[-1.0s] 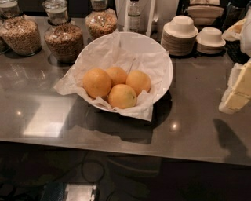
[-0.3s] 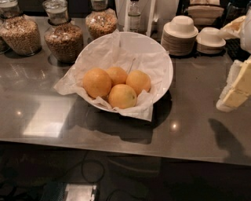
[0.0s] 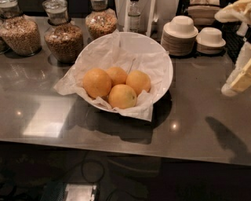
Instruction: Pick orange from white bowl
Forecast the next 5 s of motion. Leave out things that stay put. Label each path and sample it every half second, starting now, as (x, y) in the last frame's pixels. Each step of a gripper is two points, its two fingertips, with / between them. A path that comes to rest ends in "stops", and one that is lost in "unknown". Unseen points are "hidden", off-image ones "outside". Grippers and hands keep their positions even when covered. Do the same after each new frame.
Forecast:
robot gripper: (226, 92)/(216, 16) (194, 60)/(190, 4) (152, 50)/(154, 0) (107, 52)/(114, 0) (89, 65)/(94, 0) (89, 81)/(89, 9) (98, 95)/(94, 34) (100, 97)/(96, 37) (101, 99)/(98, 40) (106, 95)/(101, 39) (109, 91)/(100, 36)

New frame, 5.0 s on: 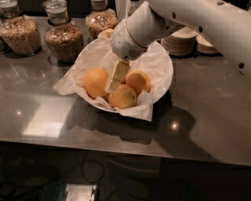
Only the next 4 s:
large orange: (97, 83) (97, 83) (97, 84) (96, 82) (96, 80) (105, 71) (113, 63) (125, 59) (142, 65)
robot gripper: (109, 91)/(100, 36) (106, 98)/(99, 44) (105, 104)/(98, 53) (101, 100)/(97, 59) (98, 95)/(95, 65) (106, 88)/(103, 56) (114, 81)/(110, 47) (125, 79)/(121, 42) (142, 87)/(138, 44)

